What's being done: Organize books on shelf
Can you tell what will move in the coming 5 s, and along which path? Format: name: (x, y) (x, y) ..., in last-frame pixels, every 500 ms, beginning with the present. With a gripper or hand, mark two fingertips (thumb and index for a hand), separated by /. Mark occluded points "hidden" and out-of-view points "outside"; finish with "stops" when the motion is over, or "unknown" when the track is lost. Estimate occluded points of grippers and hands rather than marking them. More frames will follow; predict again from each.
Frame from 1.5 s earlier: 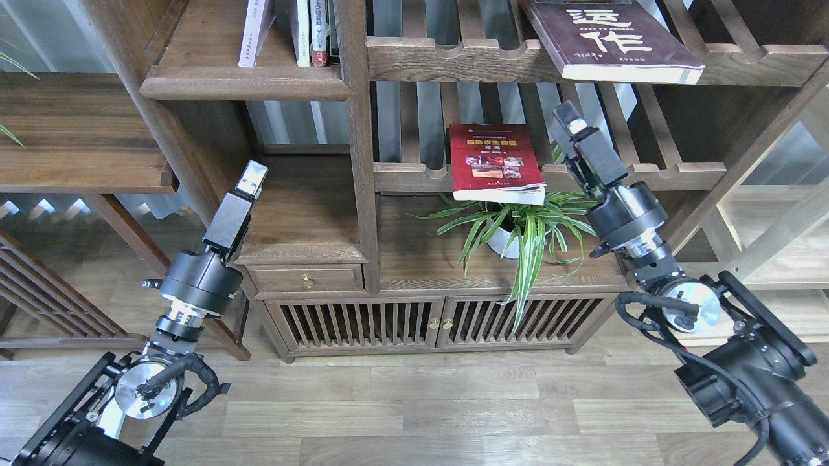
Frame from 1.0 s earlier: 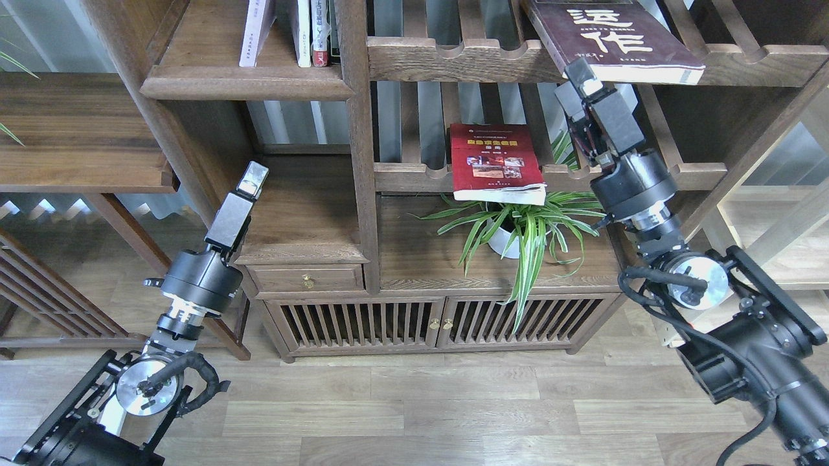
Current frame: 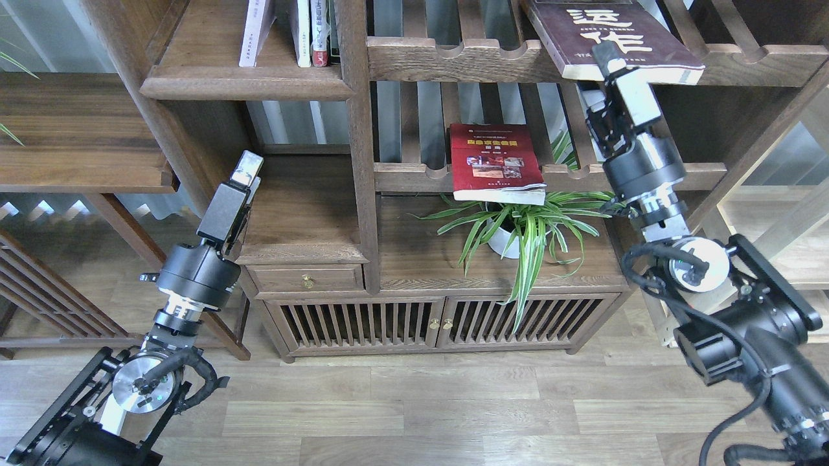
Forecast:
maroon book with white characters: (614, 35) (612, 29) (610, 23) (604, 22) (612, 36) (608, 70) (605, 115) (607, 216) (609, 260) (521, 296) (434, 331)
red book with yellow title: (496, 163) (496, 163) (496, 163) (496, 163) (496, 163) (496, 163) (496, 163) (489, 192) (466, 333) (454, 361) (442, 389)
robot's left gripper: (228, 146)/(295, 180) (227, 140)/(295, 175) (228, 140)/(296, 175) (225, 139)/(293, 174) (230, 156)/(295, 191) (253, 185)/(314, 218) (293, 205)/(349, 241) (340, 231)/(392, 272) (359, 249)/(409, 291) (357, 280)/(411, 310) (307, 364)/(357, 394)
robot's right gripper: (624, 46)/(556, 76) (636, 39)/(569, 65) (618, 27)/(585, 39) (613, 32)/(601, 36) (651, 26)/(639, 28) (629, 110)/(619, 113) (624, 157)/(621, 158) (624, 242)/(622, 242) (642, 280)/(640, 280) (579, 341)/(577, 341) (467, 339)/(466, 340)

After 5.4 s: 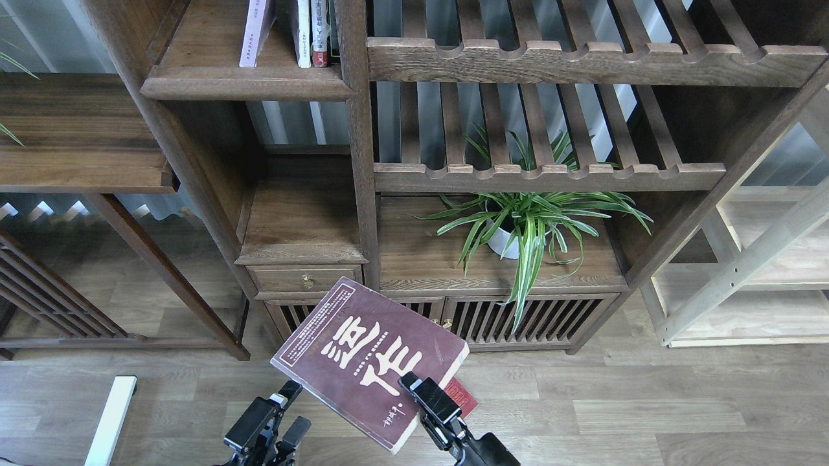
maroon book with white characters: (370, 364) (347, 383) (345, 385) (342, 387) (329, 392) (280, 374) (220, 324) (167, 278) (147, 204) (131, 122) (125, 51)
red book with yellow title: (439, 396) (439, 396) (439, 396) (439, 396) (439, 396) (439, 396) (439, 396) (441, 394) (638, 384) (798, 301) (763, 128)
human hand on the left: outside outside outside outside outside outside outside (460, 410)/(441, 428) (636, 390)/(639, 413) (762, 377)/(777, 404) outside
robot's left gripper: (287, 387)/(334, 414) (295, 387)/(335, 410) (313, 397)/(334, 410) (318, 398)/(321, 400) (304, 402)/(305, 403) (264, 387)/(265, 387) (224, 348)/(224, 348) (150, 285)/(150, 286) (143, 232)/(144, 232) (108, 132)/(108, 132) (87, 18)/(87, 18)
robot's right gripper: (406, 371)/(405, 372) (384, 392)/(382, 393) (380, 396)/(378, 398) (380, 397)/(378, 399) (389, 396)/(375, 409) (494, 396)/(450, 427) (513, 401)/(471, 430) (509, 390)/(468, 419) (509, 381)/(468, 410) (509, 374)/(468, 403) (508, 372)/(467, 401)

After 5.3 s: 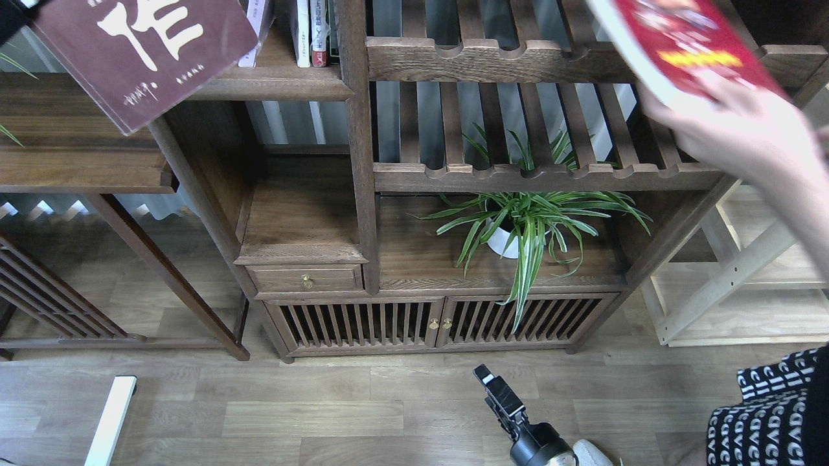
maroon book with white characters: (133, 18) (126, 9) (135, 4) (165, 3) (209, 3) (198, 3) (141, 7) (152, 8) (170, 5) (193, 5) (206, 4)
red book with yellow title: (684, 31) (592, 18) (574, 22) stops
human hand on the left: (700, 75)/(648, 109) (590, 38)/(554, 72) (570, 39)/(539, 78) outside outside outside outside outside outside outside outside
robot's right gripper: (508, 370)/(467, 399) (507, 370)/(466, 399) (507, 369)/(466, 397) (499, 364)/(458, 394) (503, 372)/(461, 400) (516, 387)/(472, 412) (505, 386)/(462, 413) (503, 402)/(460, 430) (526, 422)/(483, 450) (558, 448)/outside (571, 465)/outside

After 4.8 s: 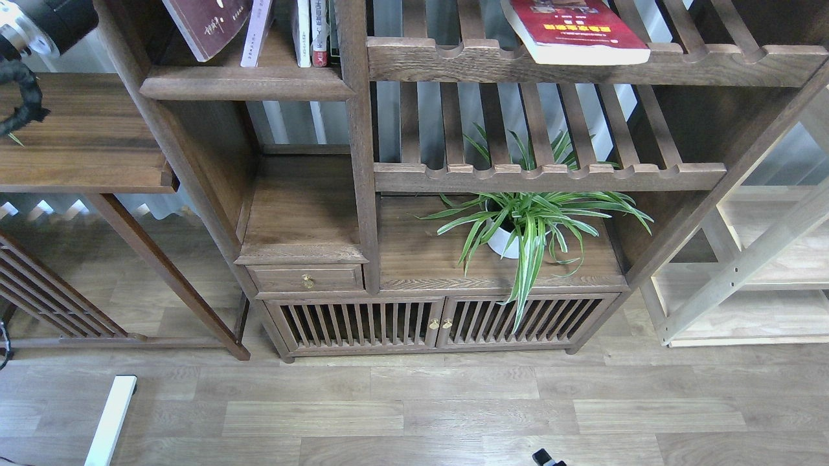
maroon book with white characters: (205, 4) (207, 4) (211, 5) (233, 18) (231, 22) (235, 24) (239, 26) stops
robot's left gripper: outside outside outside outside outside outside outside outside outside/(201, 1) (204, 79)/(250, 144) (243, 175)/(293, 221)
robot's right gripper: (568, 459)/outside outside outside outside outside outside outside (566, 452)/outside (546, 366)/(502, 393) (545, 227)/(495, 252) (579, 144)/(521, 166)

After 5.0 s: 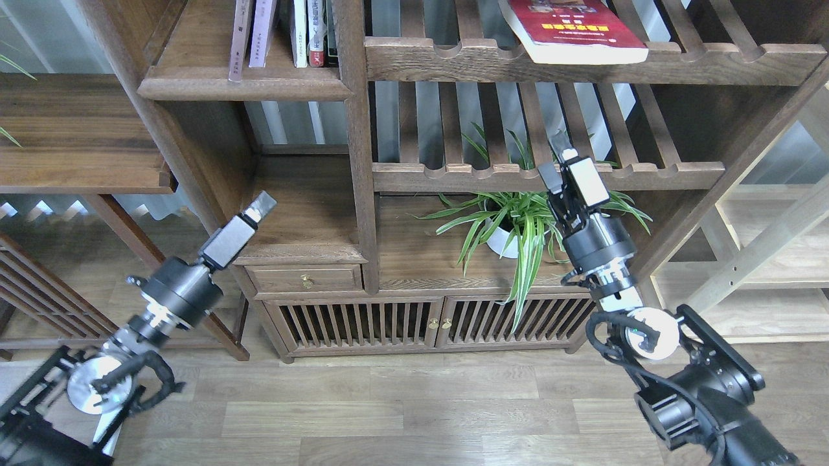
red book with yellow title: (574, 22) (574, 22) (574, 22) (574, 22) (574, 22) (574, 22) (574, 22) (574, 23) (584, 18) (616, 16) (604, 38)
robot's left gripper: (243, 176)/(293, 223) (257, 221)/(304, 261) (257, 221)/(304, 260) (259, 222)/(306, 262) (260, 223)/(307, 264) (262, 226)/(308, 267) (265, 227)/(310, 269) (265, 228)/(310, 269) (265, 230)/(310, 272) (265, 240)/(307, 281) (275, 234)/(315, 276)
robot's right gripper: (578, 143)/(521, 166) (595, 47)/(528, 72) (594, 51)/(528, 73) (592, 55)/(529, 75) (601, 43)/(537, 64) (609, 46)/(547, 66) (603, 38)/(552, 54) (593, 45)/(572, 52) (596, 36)/(593, 37) (627, 34)/(624, 35) (620, 64)/(617, 65)

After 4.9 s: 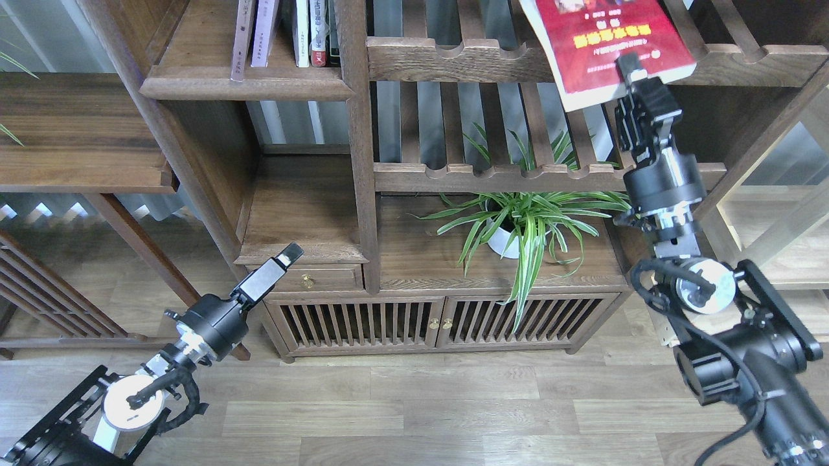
red book with yellow title: (605, 34) (592, 75) (576, 157) (508, 229) (445, 271) (388, 305) (357, 330) (336, 362) stops
robot's left gripper: (273, 237)/(313, 279) (283, 210)/(322, 254) (315, 198)/(357, 243) (349, 227)/(388, 276) (319, 262)/(358, 305) (304, 280)/(343, 319) (297, 316)/(334, 354) (305, 319)/(341, 358) (310, 333)/(329, 354) (320, 347)/(331, 359) (328, 356)/(329, 357)
robot's right gripper: (623, 56)/(619, 57) (606, 117)/(604, 118) (586, 198)/(584, 199) (524, 251)/(522, 252) (462, 292)/(460, 293) (400, 334)/(399, 335) (379, 349)/(377, 351) (358, 385)/(357, 387) stops

